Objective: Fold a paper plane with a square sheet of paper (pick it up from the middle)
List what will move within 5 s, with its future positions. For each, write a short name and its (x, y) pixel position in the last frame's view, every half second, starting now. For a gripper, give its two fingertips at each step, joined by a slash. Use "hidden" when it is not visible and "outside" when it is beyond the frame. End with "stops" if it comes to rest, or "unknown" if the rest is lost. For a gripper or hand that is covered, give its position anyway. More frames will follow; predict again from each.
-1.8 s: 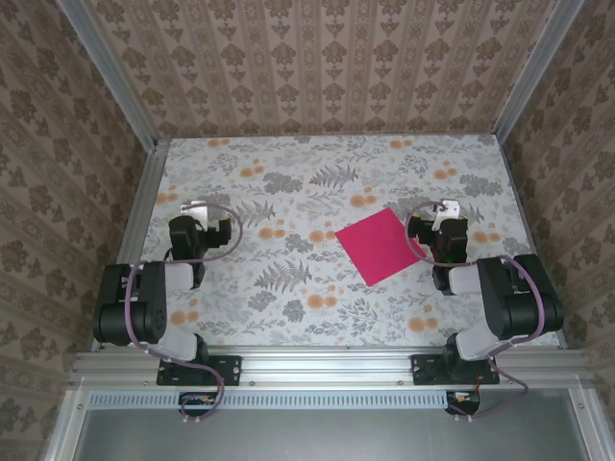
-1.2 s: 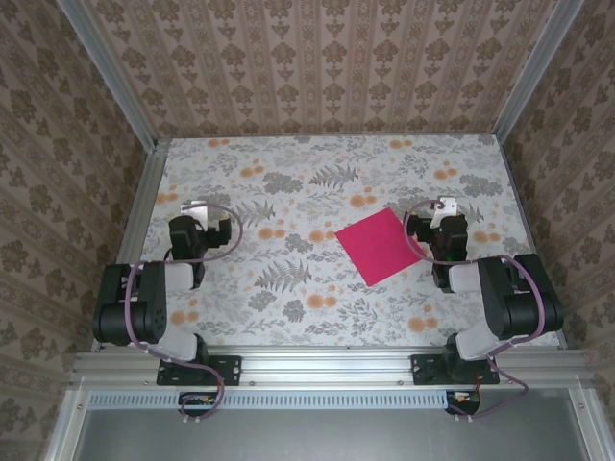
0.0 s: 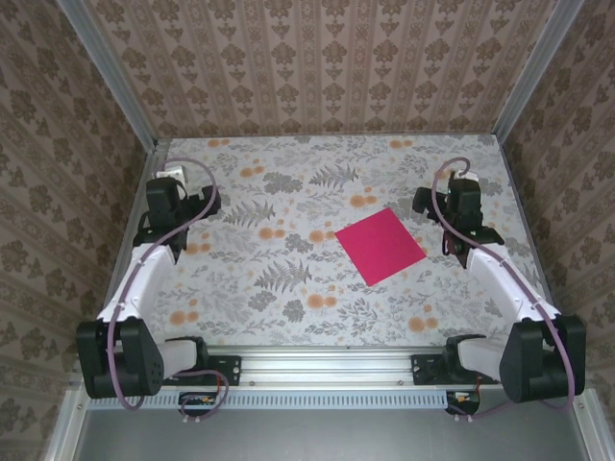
red square paper sheet: (380, 246) (375, 246) (371, 247) (347, 254) (344, 255) (344, 255) (344, 255) (344, 254) (346, 253) (339, 249) (317, 246)
robot's left gripper: (175, 199)/(209, 191) (181, 209)/(214, 200) (182, 210)/(215, 201) (186, 212)/(219, 203) (188, 215)/(221, 207) (190, 216)/(223, 209) (190, 217)/(223, 209) (191, 217)/(224, 209) (191, 216)/(223, 209) (202, 219)/(233, 211) (247, 232)/(272, 226)
robot's right gripper: (423, 193)/(457, 204) (387, 238)/(419, 246) (358, 254)/(389, 260) (321, 256)/(354, 256) (330, 257)/(360, 245) (330, 260)/(359, 248) (329, 261)/(359, 249) (330, 261)/(358, 250) (333, 259)/(358, 250) (333, 253)/(345, 251) (308, 243)/(318, 245)

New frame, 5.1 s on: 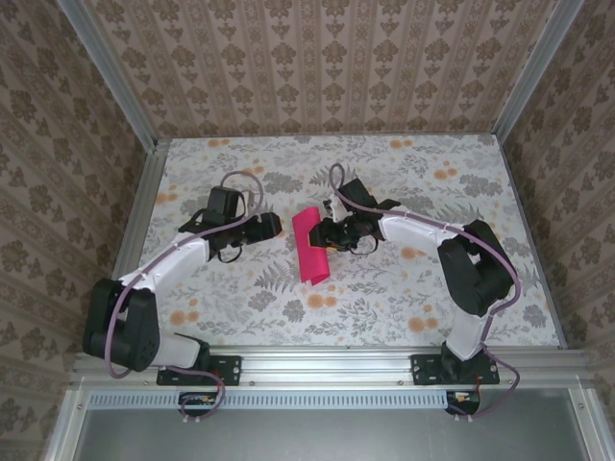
red square paper sheet: (311, 246) (324, 253) (326, 254) (328, 255) stops
robot's left gripper: (254, 233)/(277, 226) (289, 243)/(301, 240) (309, 243)/(314, 241) (314, 248)/(315, 247) (315, 249)/(315, 249) (317, 250)/(317, 250) (317, 250)/(320, 249) (312, 239)/(321, 236) (311, 240)/(320, 237) (310, 240)/(318, 237) (303, 242)/(312, 239)
robot's right gripper: (310, 244)/(320, 246) (322, 251)/(333, 255) (326, 253)/(335, 256) (327, 254)/(336, 257) (328, 252)/(342, 257) (331, 254)/(349, 257) (333, 259)/(345, 260) (337, 260)/(348, 261) stops

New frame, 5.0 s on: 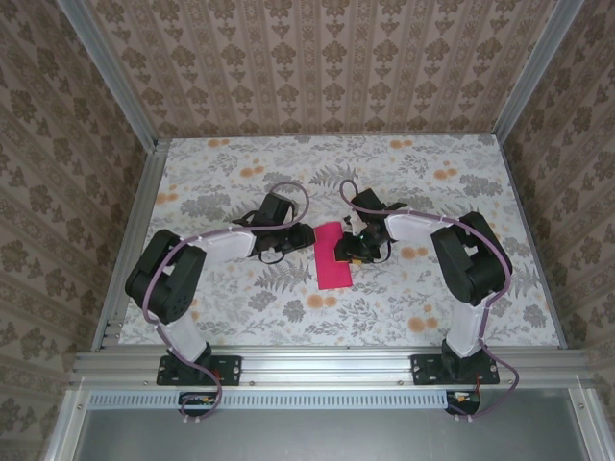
robot's left gripper: (303, 242)/(312, 239) (305, 242)/(313, 240) (310, 243)/(316, 241) (315, 246)/(320, 245) (319, 248)/(323, 247) stops

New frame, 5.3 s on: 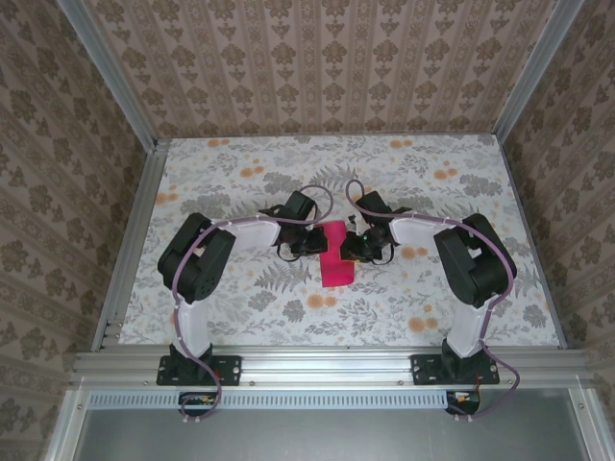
robot's right gripper: (343, 258)/(348, 259) (345, 266)/(350, 267) (347, 271)/(351, 272) (350, 279)/(353, 280) (348, 283)/(351, 284) (344, 255)/(347, 255) (343, 247)/(346, 247) (344, 243)/(348, 244) (342, 236)/(345, 237) (339, 225)/(343, 226) (341, 224)/(344, 226)

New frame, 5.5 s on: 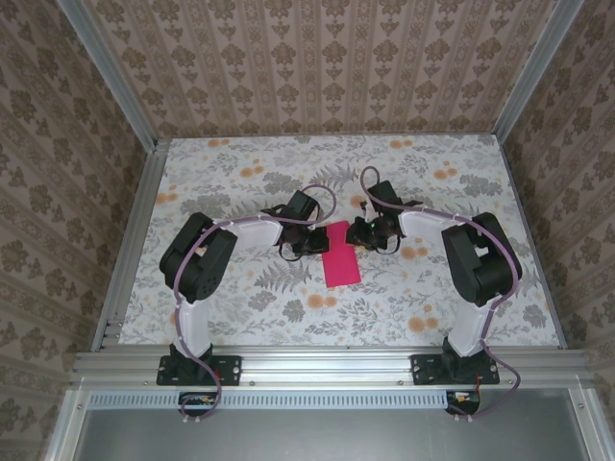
red square paper sheet: (339, 255) (333, 258) (328, 261) (323, 263) stops
robot's right gripper: (347, 242)/(353, 244) (349, 250)/(354, 251) (339, 258)/(343, 259) (333, 257)/(337, 258) (333, 257)/(337, 258) (329, 259)/(334, 259) (339, 275)/(344, 276) (348, 290)/(353, 291) (329, 264)/(332, 264) (332, 271)/(333, 271) (341, 286)/(343, 287)

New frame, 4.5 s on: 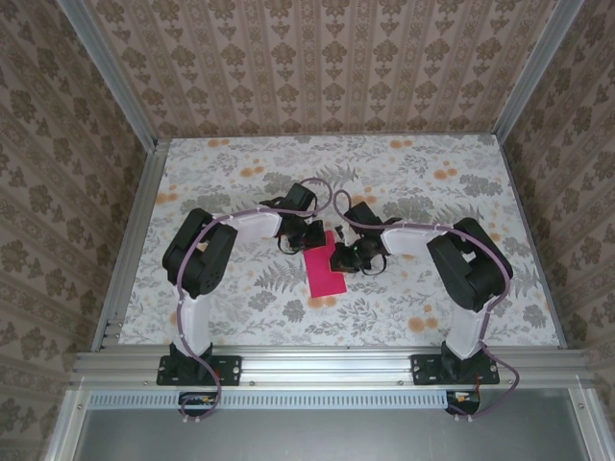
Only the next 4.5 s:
robot's left gripper: (320, 246)/(322, 245) (320, 245)/(322, 245) (321, 245)/(323, 245) (304, 226)/(313, 223) (283, 243)/(293, 239) (306, 263)/(315, 261) (319, 282)/(322, 281) stops
robot's right gripper: (332, 271)/(333, 271) (342, 287)/(343, 287) (340, 279)/(344, 279) (321, 244)/(325, 244) (323, 242)/(327, 243) (341, 246)/(345, 248) (338, 254)/(341, 255) (340, 265)/(342, 266) (340, 262)/(342, 263) (345, 258)/(347, 259)

